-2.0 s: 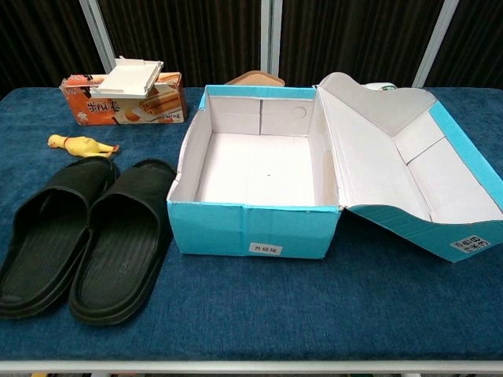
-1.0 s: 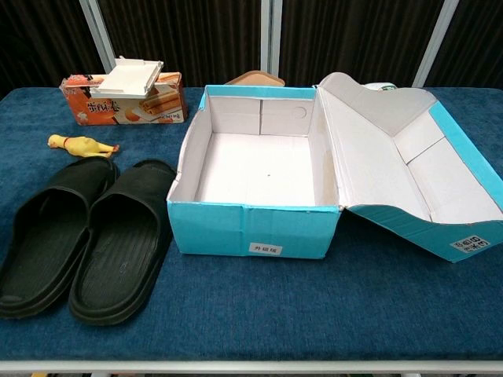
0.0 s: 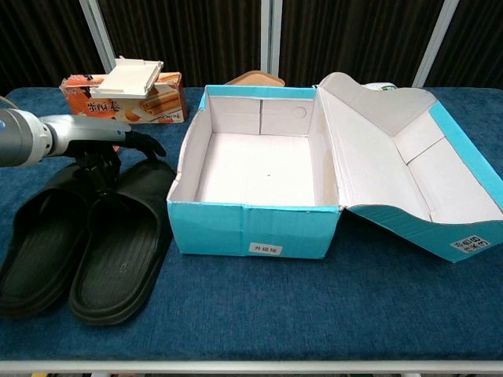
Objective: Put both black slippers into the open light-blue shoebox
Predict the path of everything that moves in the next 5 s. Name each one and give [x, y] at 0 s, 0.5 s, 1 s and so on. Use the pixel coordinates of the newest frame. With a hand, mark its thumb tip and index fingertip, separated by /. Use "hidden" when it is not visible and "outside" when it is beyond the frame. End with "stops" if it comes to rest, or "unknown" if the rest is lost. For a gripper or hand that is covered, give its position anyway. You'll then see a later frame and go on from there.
black slipper: [123, 240] [114, 227] [99, 170] [132, 80] [228, 94] [273, 117] [284, 147] [286, 162] stops
five-fingered robot hand: [126, 209]/[165, 156] [126, 196]/[147, 163] [107, 134]/[126, 105] [125, 49]/[131, 17] [220, 69]/[224, 40] [262, 95]/[263, 66] [274, 130]/[274, 93] [276, 146]/[276, 110] [281, 148]/[274, 90] [268, 127]/[275, 49] [142, 117]/[167, 36]

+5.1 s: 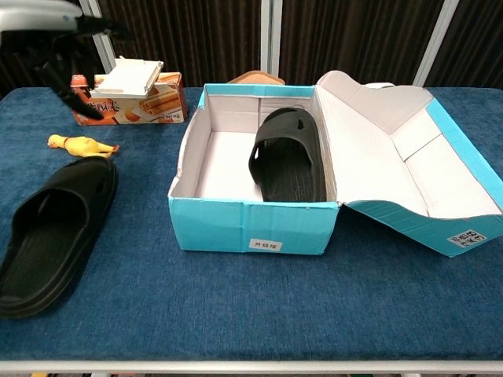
black slipper: [288, 160] [288, 160] [288, 160] [288, 160] [288, 160] [288, 160] [288, 160] [289, 161] [290, 163] [291, 168] [292, 171]
black slipper: [53, 238] [53, 238] [49, 243] [66, 176] [135, 83] [226, 91] [229, 117] [229, 143] [226, 156] [229, 160] [230, 162]
light-blue shoebox: [326, 170] [326, 170] [326, 170] [326, 170] [326, 170] [326, 170] [326, 170] [326, 170] [324, 171] [326, 179] [327, 182]
five-fingered robot hand: [102, 117]/[131, 37] [57, 203]/[97, 138] [52, 204]/[85, 170] [68, 134]/[89, 101] [132, 44]/[137, 15] [220, 60]/[224, 24] [217, 91]/[231, 45] [221, 125]/[234, 84] [219, 145]/[229, 105] [222, 152]/[241, 95] [200, 139]/[234, 80]

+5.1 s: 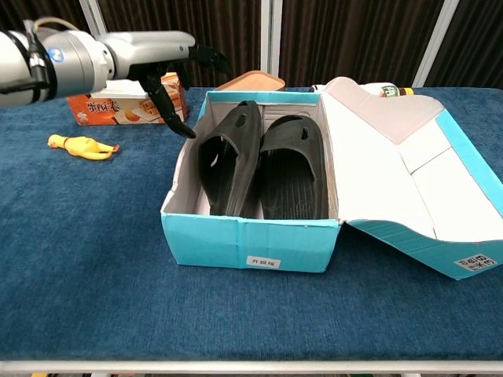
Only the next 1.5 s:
black slipper: [230, 162] [230, 162] [226, 167] [221, 173]
five-fingered robot hand: [194, 136]/[232, 76] [215, 155]/[253, 109] [213, 155]/[248, 111] [206, 141]/[237, 93]

